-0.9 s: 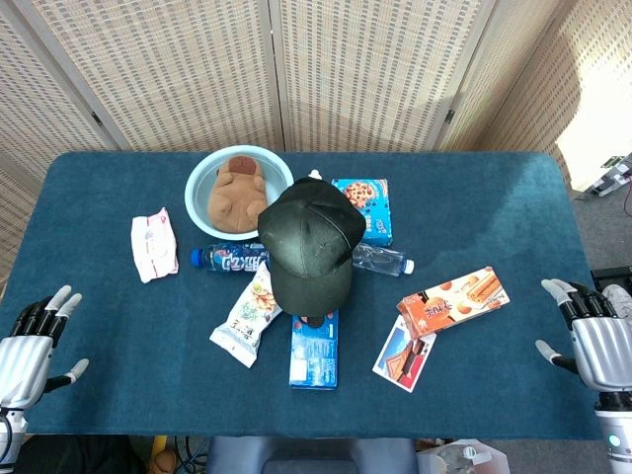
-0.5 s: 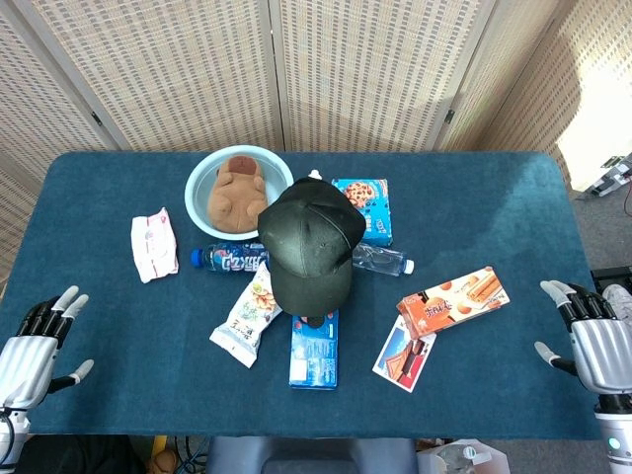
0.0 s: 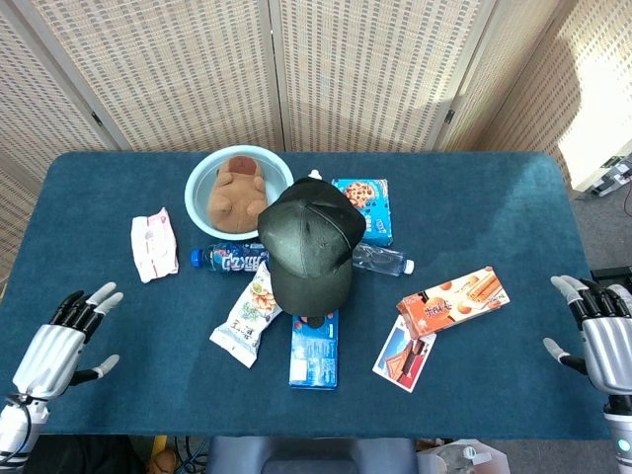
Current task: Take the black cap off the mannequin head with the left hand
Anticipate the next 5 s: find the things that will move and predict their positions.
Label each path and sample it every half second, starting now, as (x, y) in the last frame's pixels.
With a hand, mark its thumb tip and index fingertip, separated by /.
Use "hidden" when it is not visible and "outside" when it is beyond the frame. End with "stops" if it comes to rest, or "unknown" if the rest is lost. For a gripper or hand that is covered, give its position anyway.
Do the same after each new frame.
black cap: (311, 245) (311, 245) (311, 245) (311, 245) (311, 245) (311, 245) (311, 245) (308, 244) (305, 240) (309, 238) (311, 220)
left robot hand: (117, 357)/(121, 294) (185, 355)/(208, 308) (237, 345)/(263, 311) (271, 337)/(298, 308) (292, 326)/(317, 298) (300, 319)/(323, 291) (301, 317)/(321, 291) (300, 314)/(316, 292) (290, 307)/(303, 290) (293, 306)/(304, 287) (299, 276)/(306, 260)
right robot hand: (545, 340)/(552, 278) (548, 342)/(556, 280) (551, 345)/(558, 284) (551, 348)/(559, 287) (556, 349)/(565, 288) (561, 351)/(571, 290) (564, 353)/(575, 292) (568, 355)/(580, 294) (566, 354)/(577, 294) stops

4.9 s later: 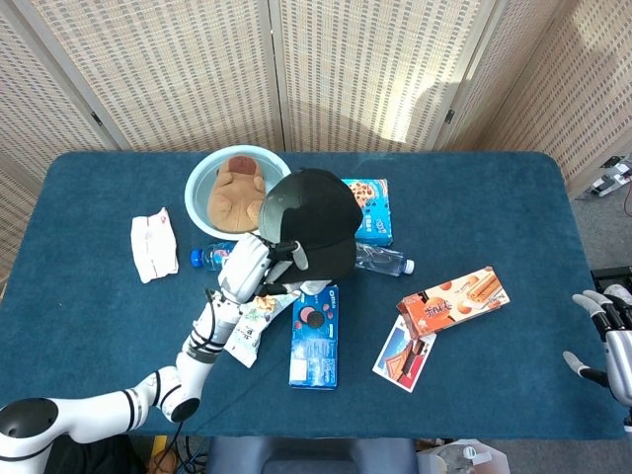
black cap: (309, 224) (317, 202) (307, 169) (251, 132) (183, 155) (130, 190) (106, 226) (136, 259) (155, 268) (156, 274) (151, 286)
left robot hand: (298, 282)/(304, 267) (301, 251)/(313, 233) (293, 202)/(293, 186) (232, 167)/(226, 154) (163, 183)/(155, 173) (114, 219)/(106, 209) (94, 255)/(86, 246) (125, 285)/(119, 277) (152, 303)/(150, 292) (159, 319)/(160, 306) (151, 342)/(165, 299)
right robot hand: (565, 353)/(574, 296) (567, 354)/(575, 300) (572, 355)/(582, 303) (569, 355)/(578, 303) (561, 353)/(567, 300) (557, 351)/(563, 298) (553, 350)/(558, 297) stops

